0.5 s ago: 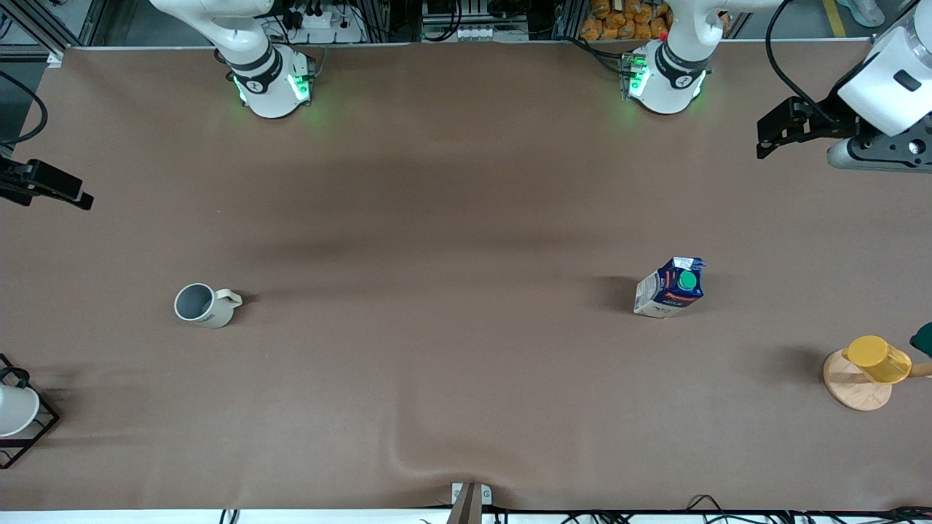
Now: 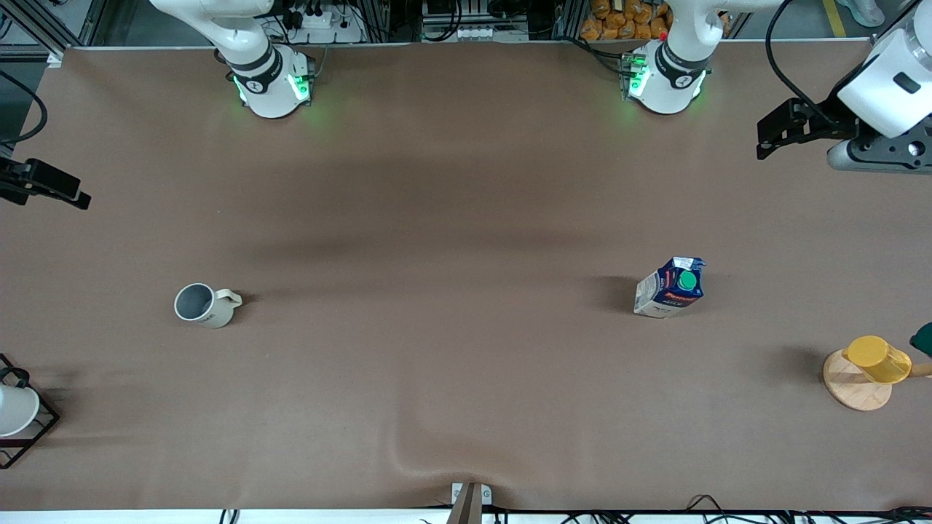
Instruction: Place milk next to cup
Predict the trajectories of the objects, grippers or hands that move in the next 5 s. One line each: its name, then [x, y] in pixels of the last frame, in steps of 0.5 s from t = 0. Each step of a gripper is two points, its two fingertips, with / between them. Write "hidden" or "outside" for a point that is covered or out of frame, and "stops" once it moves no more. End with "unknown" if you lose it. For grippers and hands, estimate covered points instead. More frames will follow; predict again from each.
grey cup with handle: [205, 306] [205, 306] [205, 306] [206, 306] [208, 307] [224, 307] [266, 305] [345, 300] [426, 306] [469, 307] [479, 304]
blue and white milk carton: [668, 288] [668, 288] [668, 288] [668, 288] [668, 288] [668, 290] [667, 295] [671, 306] [673, 310] [673, 310] [660, 305]
robot's left gripper: [759, 156]/[824, 159] [733, 185]/[793, 189] [692, 253]/[743, 257] [673, 272]/[720, 276] [666, 272]/[712, 277] [657, 276]/[700, 281] [668, 282]/[685, 284] [684, 299]/[699, 301] [680, 299]/[695, 301] [680, 299]/[695, 300] [670, 295]/[685, 296]
robot's right gripper: [29, 200]/[87, 203] [58, 218]/[111, 221] [120, 259]/[163, 262] [149, 284]/[185, 287] [169, 304]/[187, 305] [182, 306]/[184, 306] [219, 295]/[221, 295] [335, 285]/[337, 286] [410, 293]/[412, 295] [453, 294]/[454, 295] [449, 285]/[463, 297]

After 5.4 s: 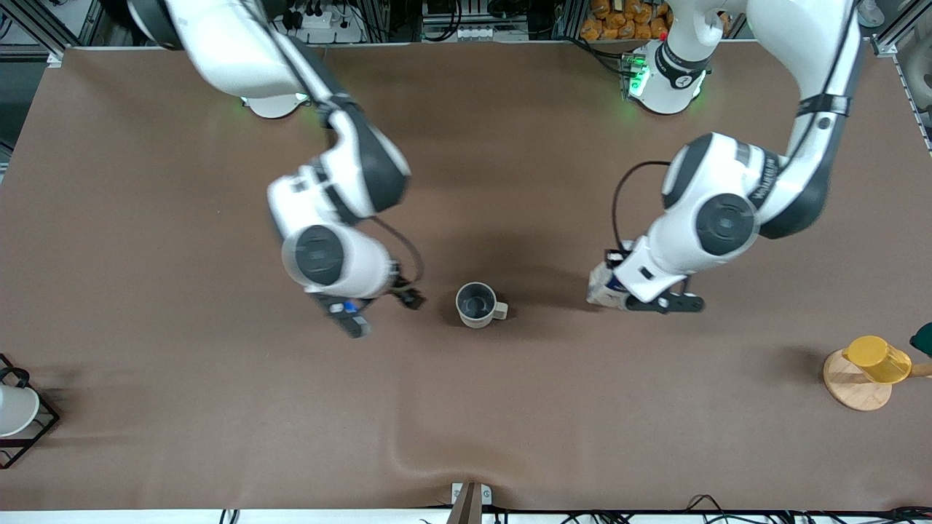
blue and white milk carton: [616, 279] [545, 241] [484, 207] [477, 228] [480, 243] [481, 251] stops
robot's left gripper: [619, 266]/[633, 266] [541, 222]/[555, 221] [473, 183]/[487, 182] [473, 214]/[486, 212] [480, 232]/[493, 230] [474, 237]/[487, 235] [472, 242]/[485, 240] [457, 246]/[492, 241] [451, 236]/[496, 231] [552, 274]/[603, 261] [673, 257]/[732, 252]
robot's right gripper: [379, 263]/[411, 293] [244, 267]/[286, 292] [152, 283]/[197, 298] [103, 272]/[151, 284] [92, 215]/[140, 223] [72, 196]/[121, 205] [55, 206]/[107, 217] [42, 204]/[96, 215] stops

